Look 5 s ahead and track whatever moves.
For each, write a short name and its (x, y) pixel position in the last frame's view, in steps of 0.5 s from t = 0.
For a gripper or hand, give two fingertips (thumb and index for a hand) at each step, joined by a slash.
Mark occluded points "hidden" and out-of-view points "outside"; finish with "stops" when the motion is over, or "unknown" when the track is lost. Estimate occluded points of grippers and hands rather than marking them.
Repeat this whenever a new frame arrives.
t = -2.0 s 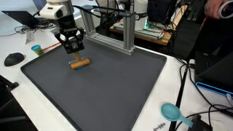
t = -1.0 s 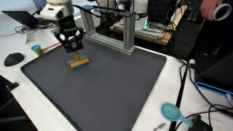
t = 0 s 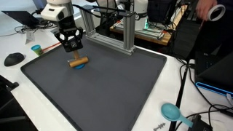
white VR controller: (216, 13) (216, 13) (230, 10) hidden hidden hidden hidden (225, 10) (225, 10) (225, 11) hidden
human hand: (210, 12)/(204, 20) (211, 12)/(205, 20) (226, 9)/(222, 17) (230, 8)/(226, 16) (232, 7)/(229, 15) outside outside (218, 11)/(212, 19) (219, 11)/(212, 19) (218, 11)/(212, 19) (226, 9)/(220, 17)

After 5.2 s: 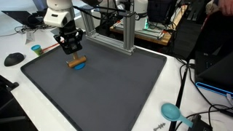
wooden hand roller: (76, 60) (77, 60) (77, 61) (78, 61) (78, 62) (79, 62) (79, 63) (80, 63) (78, 59) (75, 51) (74, 50)
gripper: (69, 50)/(77, 47) (70, 51)/(77, 48) (71, 51)/(78, 48) (71, 52)/(78, 49) (72, 52)/(79, 49) (73, 53)/(80, 50) (73, 53)/(80, 50) (74, 53)/(81, 50) (70, 48)/(79, 45) (65, 33)/(74, 32) (64, 32)/(72, 33)

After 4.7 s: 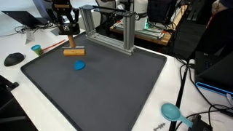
wooden hand roller: (74, 48) (75, 52) (78, 56) (78, 57) (78, 58) (77, 61) (77, 62) (78, 63) stops
gripper: (64, 31)/(73, 32) (67, 35)/(73, 36) (72, 40)/(76, 42) (72, 41)/(76, 43) (72, 41)/(75, 44) (71, 45)/(73, 48) (70, 46)/(72, 49) (71, 46)/(73, 50) stops

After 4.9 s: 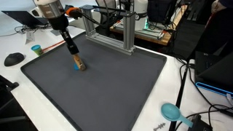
wooden hand roller: (79, 63) (80, 62) (83, 61) (85, 61) (82, 61) (79, 61) (79, 61) (78, 61) (77, 62) (76, 62) (73, 65)

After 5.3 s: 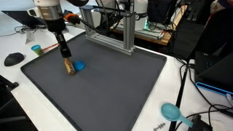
wooden hand roller: (70, 67) (64, 69) (67, 67) (71, 63) (76, 63) (78, 62) (79, 62) (79, 62) (80, 62) (77, 63) (76, 64)
gripper: (64, 50)/(66, 54) (60, 52)/(61, 56) (61, 50)/(63, 54) (65, 46)/(67, 49) (70, 46)/(73, 50) (71, 46)/(74, 50) (71, 46)/(73, 50) (71, 46)/(74, 50) (71, 47)/(74, 50) (67, 48)/(70, 52) (67, 48)/(69, 52)

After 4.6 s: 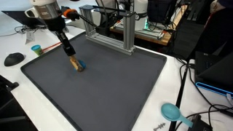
wooden hand roller: (76, 63) (75, 64) (75, 64) (74, 64) (74, 65) (75, 64) (77, 63) (83, 61) (88, 57) (90, 52) (92, 46)
gripper: (67, 48)/(70, 52) (66, 48)/(69, 52) (66, 48)/(69, 52) (65, 49)/(68, 53) (66, 49)/(68, 52) (66, 48)/(69, 52) (67, 48)/(70, 52) (71, 47)/(74, 50) (77, 45)/(80, 48) (79, 43)/(83, 46) (84, 33)/(88, 36)

